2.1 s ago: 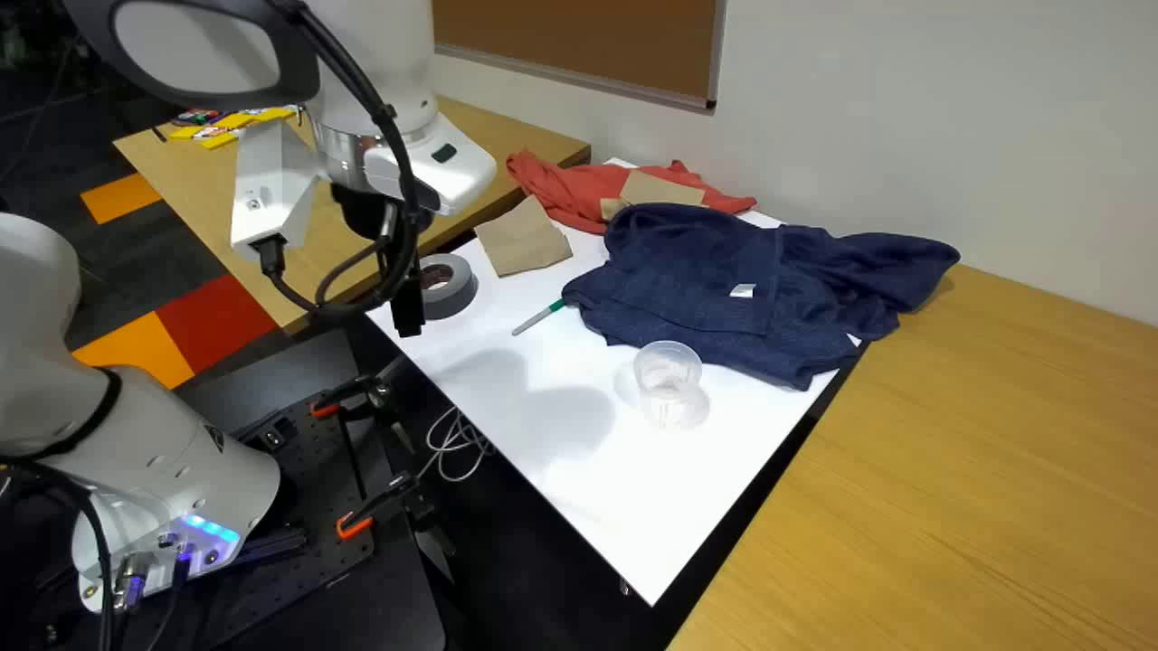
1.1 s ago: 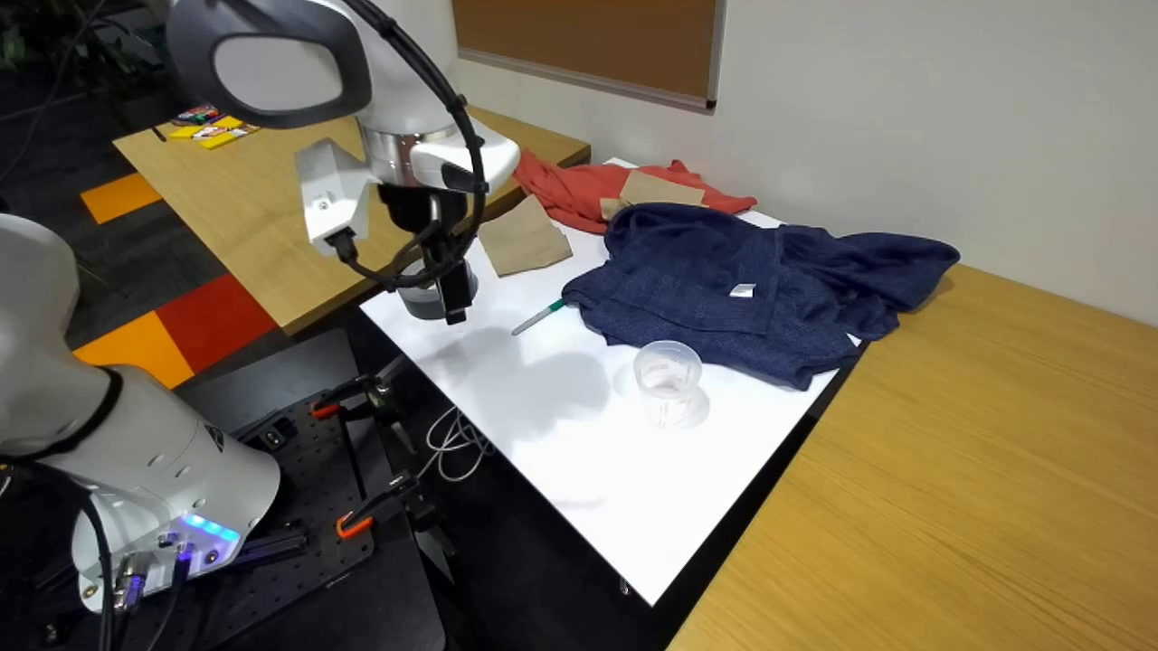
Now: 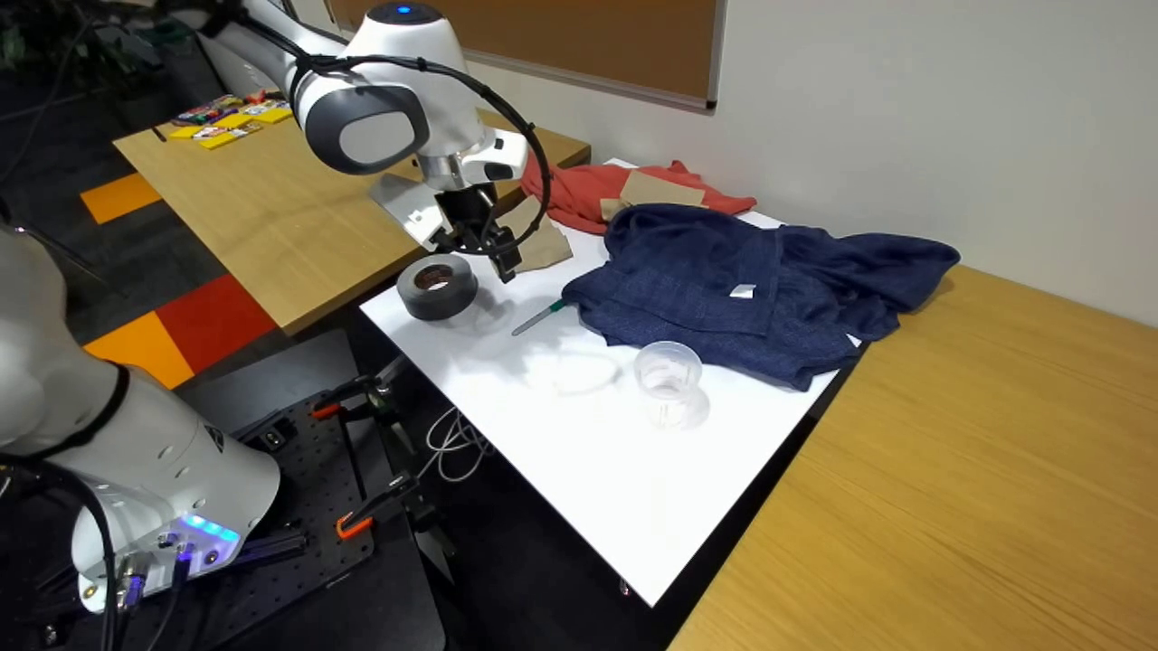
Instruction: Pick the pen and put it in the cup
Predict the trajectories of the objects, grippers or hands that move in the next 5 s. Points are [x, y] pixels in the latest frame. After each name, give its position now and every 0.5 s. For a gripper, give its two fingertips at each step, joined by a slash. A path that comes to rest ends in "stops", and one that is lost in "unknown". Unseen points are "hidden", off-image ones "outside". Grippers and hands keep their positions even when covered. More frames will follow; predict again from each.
gray pen with green cap: [539, 316] [539, 316] [539, 316] [539, 316] [539, 316] [539, 316] [539, 316] [538, 314] [534, 306] [534, 269] [539, 226]
gripper: [510, 278]/[477, 252] [512, 279]/[479, 252] [532, 283]/[501, 258] [545, 304]/[517, 279] [556, 314]/[529, 289] [562, 314]/[535, 290] [564, 317]/[541, 296] [563, 311]/[555, 304] [559, 302]/[555, 298] [555, 267]/[551, 263] [568, 220]/[565, 216]

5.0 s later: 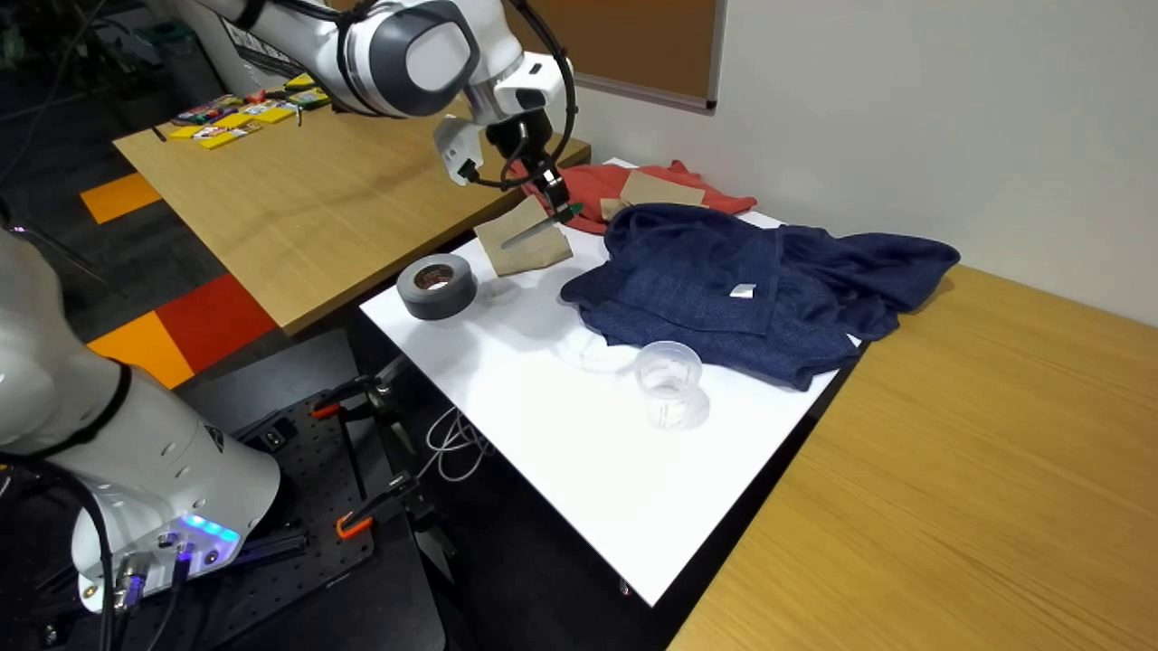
gray pen with green cap: [539, 226] [544, 222] [593, 221] [633, 232] [655, 255] [676, 278] [682, 307] [683, 337] [675, 360] [665, 387] [668, 389]
gripper: [568, 220]/[565, 216] [567, 212]/[563, 208] [622, 214]/[620, 210] [675, 207]/[675, 203] [681, 246]/[686, 241] [688, 270]/[696, 265] [691, 305]/[700, 301] [691, 331]/[699, 327] [683, 348]/[692, 344] [666, 356]/[692, 346] [646, 325]/[703, 305]

